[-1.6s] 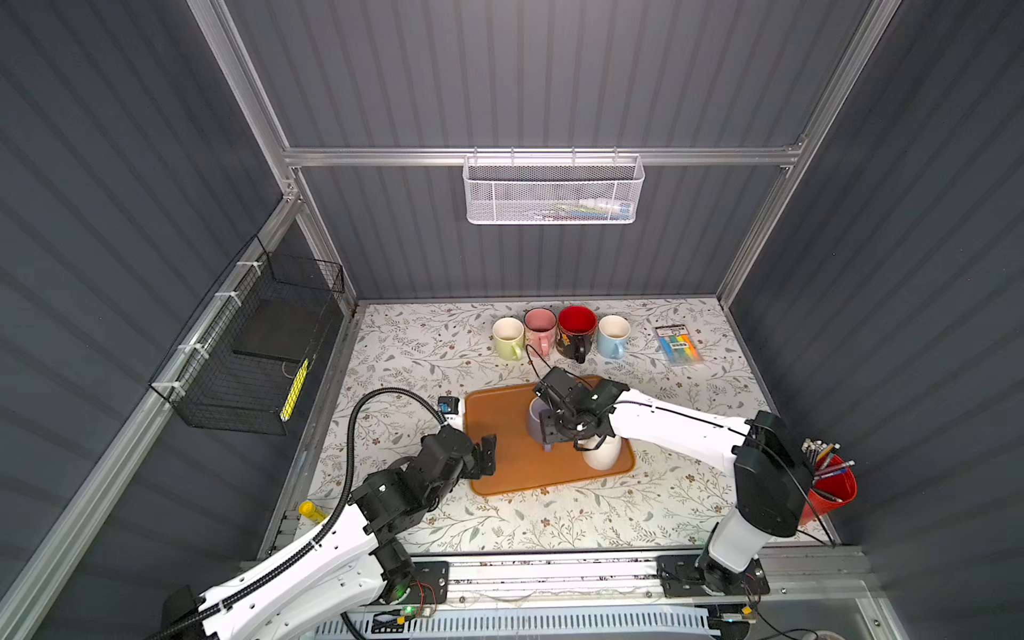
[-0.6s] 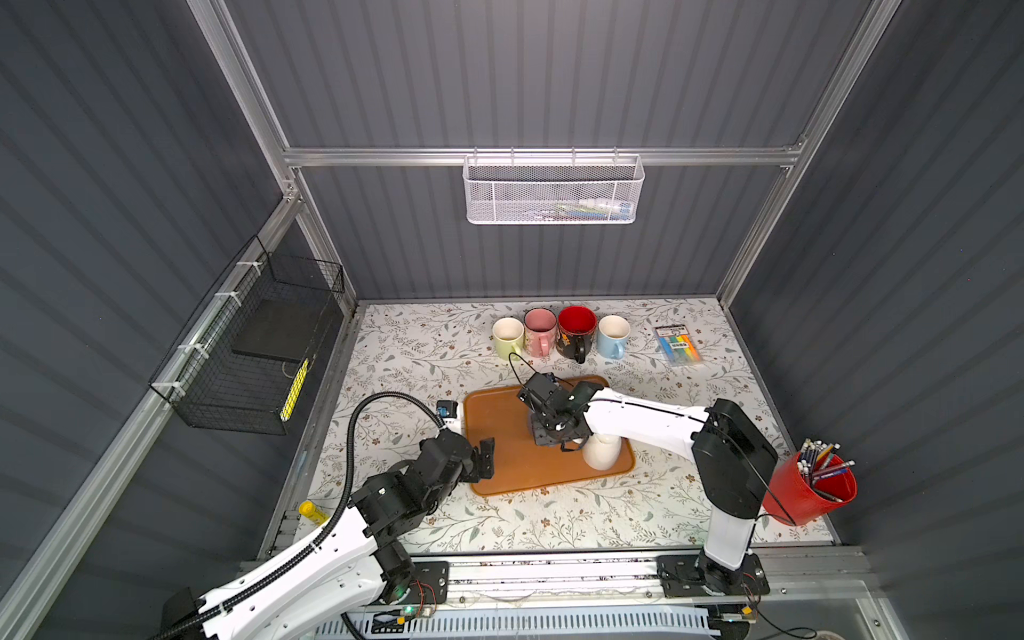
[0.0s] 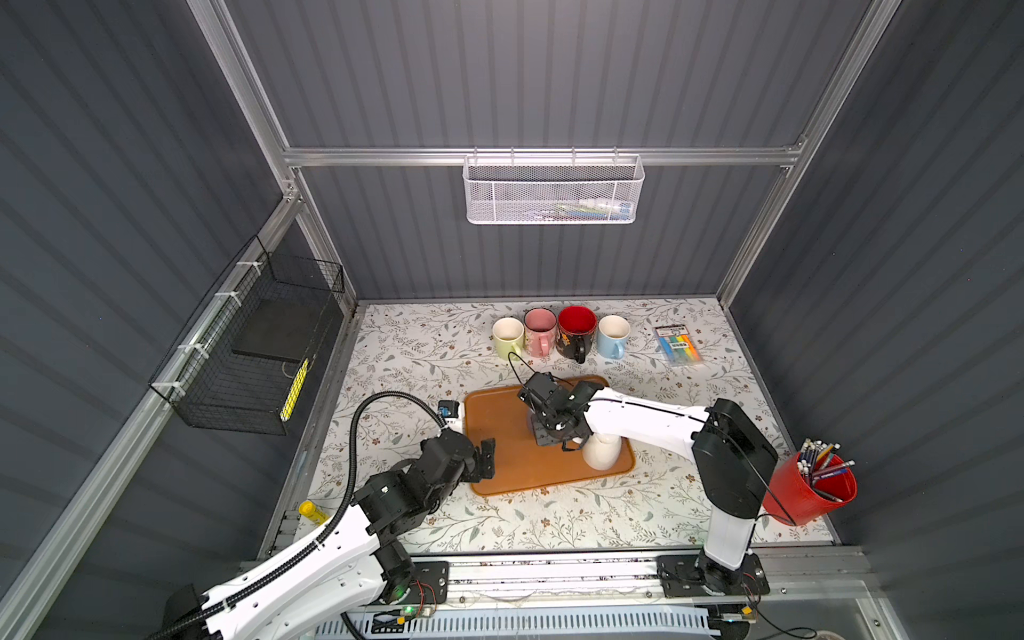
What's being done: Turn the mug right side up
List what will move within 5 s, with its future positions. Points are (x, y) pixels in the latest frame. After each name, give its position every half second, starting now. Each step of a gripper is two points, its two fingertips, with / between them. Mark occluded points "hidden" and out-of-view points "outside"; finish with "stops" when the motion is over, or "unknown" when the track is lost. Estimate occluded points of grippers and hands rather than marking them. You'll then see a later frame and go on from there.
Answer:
purple mug: (542, 421) (547, 405) (552, 389) (554, 372) (549, 357) (544, 352) (541, 349) (541, 350) (541, 350) (526, 355) (508, 362)
robot's left gripper: (453, 440)/(494, 443) (456, 434)/(496, 435) (471, 430)/(508, 432) (491, 425)/(521, 428) (508, 410)/(527, 411) (526, 397)/(538, 402) (535, 384)/(542, 389) (540, 381)/(543, 384) (542, 379)/(543, 380) (542, 380)/(543, 381) (527, 382)/(530, 382)
robot's right gripper: (547, 431)/(553, 429) (546, 413)/(552, 412) (559, 401)/(565, 401) (562, 392)/(566, 391) (557, 378)/(560, 378) (551, 370)/(553, 370) (549, 375)/(550, 375) stops

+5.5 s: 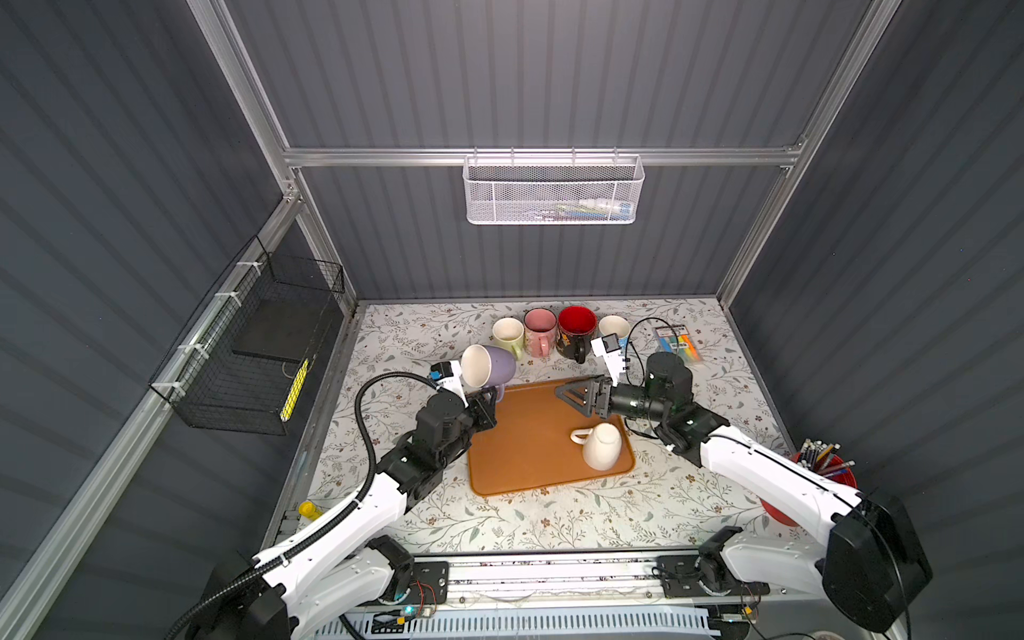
purple mug: (490, 368) hidden hidden hidden hidden hidden hidden hidden hidden hidden (475, 342)
robot's left gripper: (491, 391)/(496, 389) (468, 388)/(475, 387) (473, 379)/(480, 379) (470, 369)/(476, 369) (470, 359)/(476, 359) (469, 354)/(475, 354) (472, 356)/(477, 356) (472, 354)/(478, 354) (473, 354)/(478, 354) (465, 355)/(484, 355) (456, 351)/(486, 350)
robot's right gripper: (556, 390)/(565, 386) (559, 399)/(571, 395) (561, 406)/(575, 401) (562, 409)/(577, 403) (563, 409)/(578, 403) (564, 408)/(579, 402) (564, 408)/(579, 402) (563, 408)/(579, 403) (563, 408)/(579, 403) (564, 409)/(580, 403) (572, 410)/(590, 406)

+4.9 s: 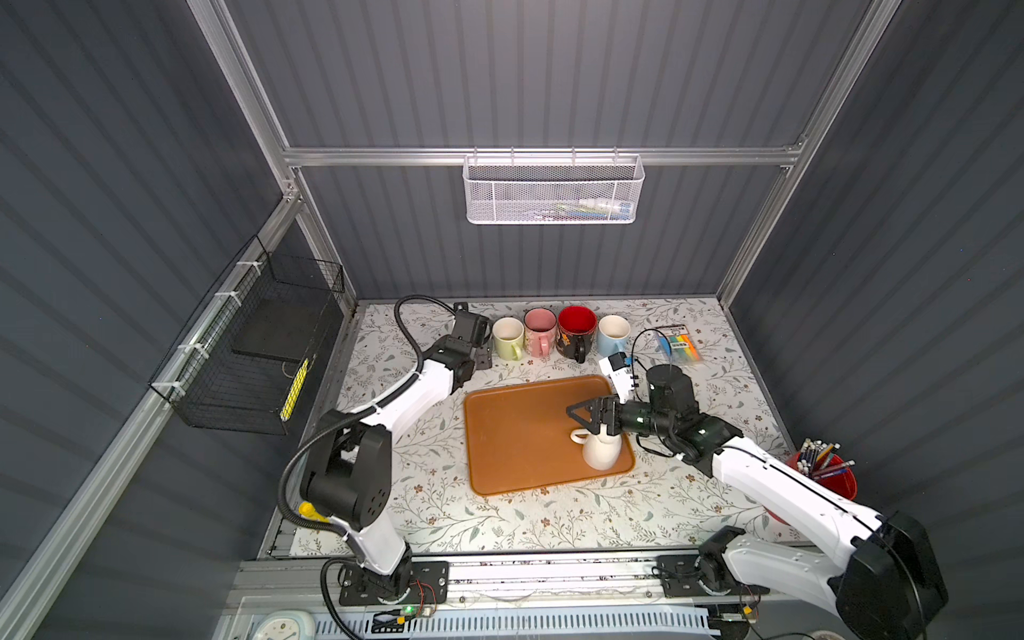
white mug: (600, 446) (600, 446) (600, 446) (597, 442) (586, 427) (573, 413) (571, 410) stops
robot's left gripper: (454, 351)/(482, 349) (495, 376)/(528, 379) (498, 393)/(532, 396) (488, 404)/(528, 406) (489, 404)/(528, 406) (520, 397)/(539, 400) (537, 394)/(545, 395) (536, 414)/(541, 415) (534, 410)/(539, 410) (544, 409)/(549, 409) (540, 411)/(548, 412)
robot's right gripper: (568, 410)/(585, 406) (598, 421)/(612, 421) (623, 454)/(624, 454) (618, 459)/(619, 459) (605, 435)/(606, 435) (593, 416)/(594, 416) (588, 416)/(589, 416) (583, 414)/(584, 414) stops

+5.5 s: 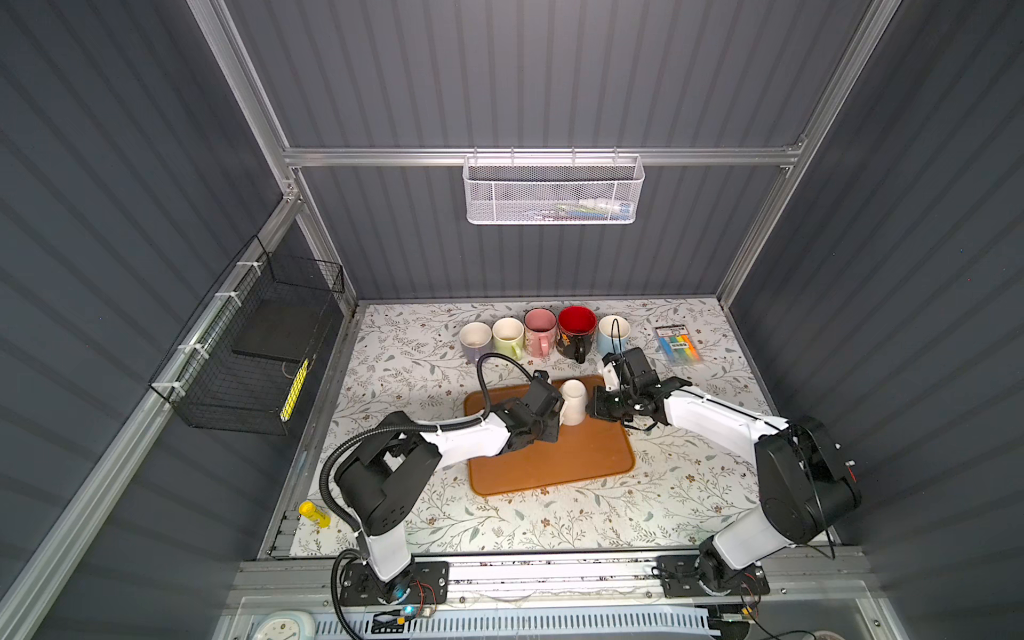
robot's left gripper: (546, 421)/(552, 422) (575, 437)/(581, 439) (544, 424)/(559, 426) (496, 426)/(538, 431) (480, 432)/(523, 436) (476, 432)/(519, 436) (474, 433)/(517, 437) (473, 434)/(516, 438) (469, 434)/(512, 436) stops
robot's right gripper: (586, 409)/(588, 409) (590, 409)/(594, 410) (595, 406)/(610, 408) (581, 406)/(604, 405) (575, 407)/(596, 406) (574, 411)/(592, 409) (574, 412)/(588, 410) (576, 410)/(583, 409) (576, 409)/(582, 408) stops

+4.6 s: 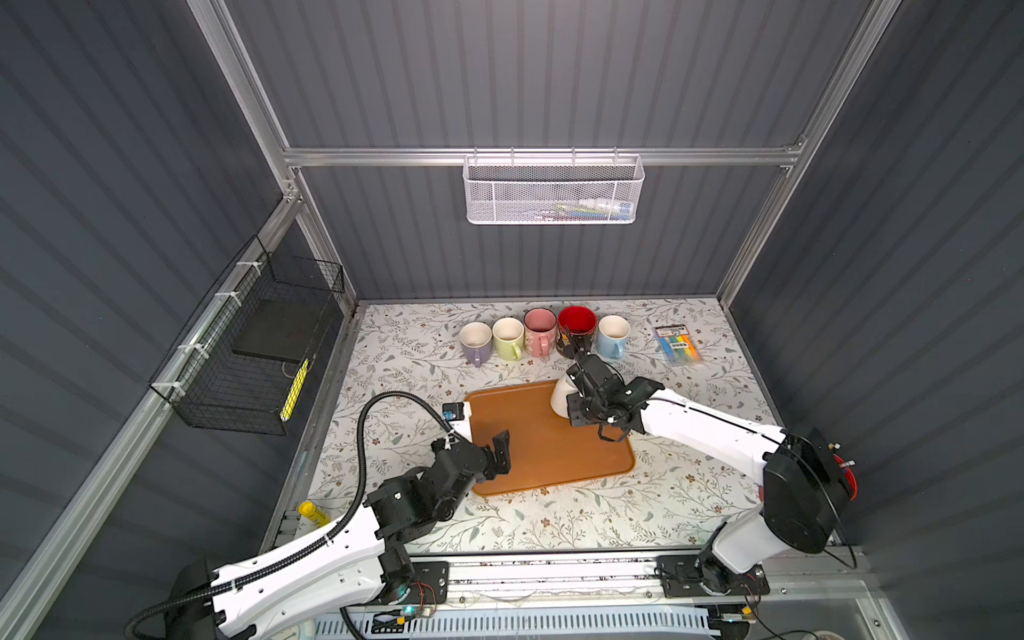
white mug: (568, 397) (562, 389) (555, 382) (554, 370) (548, 366) (546, 364) (546, 362) (548, 361) (550, 358) (542, 362) (525, 370)
robot's left gripper: (465, 434)/(508, 434) (470, 438)/(508, 436) (495, 436)/(523, 438) (520, 429)/(541, 435) (527, 413)/(543, 417) (535, 398)/(545, 400) (537, 385)/(543, 386) (545, 383)/(549, 384) (548, 381)/(550, 381) (542, 385)/(544, 385) (523, 391)/(527, 390)
robot's right gripper: (575, 407)/(581, 406) (570, 403)/(576, 402) (566, 398)/(571, 397) (565, 386)/(567, 386) (560, 385)/(561, 384) (555, 384)/(555, 383) (557, 381)/(557, 381) (557, 381)/(556, 381) (559, 378)/(559, 378) (562, 378)/(561, 377) (570, 383)/(578, 383)

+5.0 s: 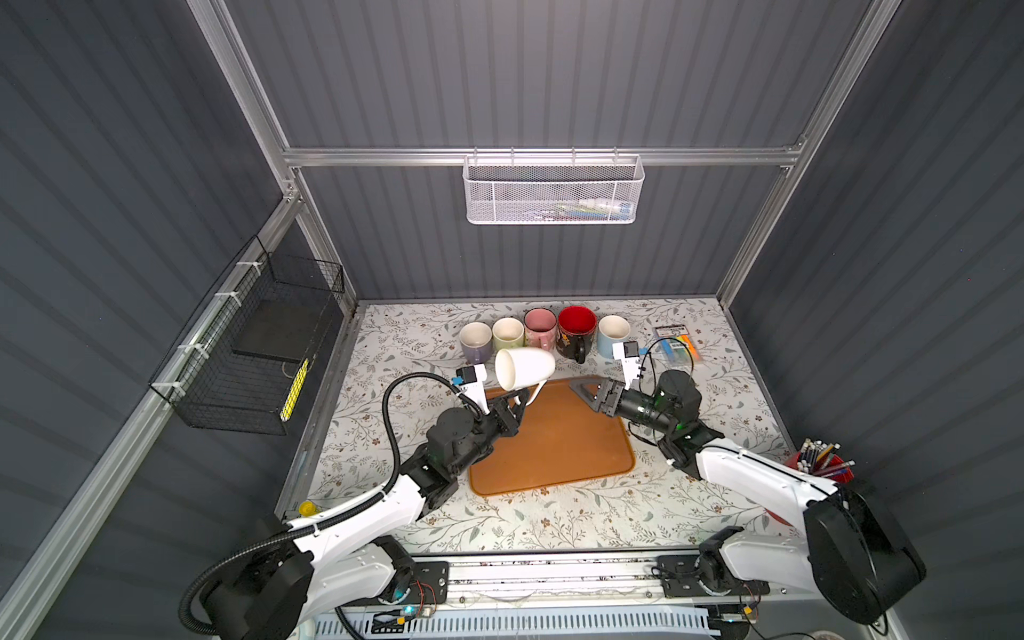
white mug: (525, 370) (496, 362) hidden hidden hidden hidden hidden hidden hidden hidden hidden
robot's left gripper: (523, 391)/(527, 390) (495, 386)/(501, 385) (457, 391)/(464, 391) (440, 381)/(445, 381) (437, 369)/(443, 369) (444, 357)/(449, 356) stops
robot's right gripper: (570, 383)/(578, 383) (583, 394)/(600, 396) (590, 395)/(609, 396) (589, 405)/(608, 407) (582, 412)/(600, 415) (578, 413)/(596, 416) stops

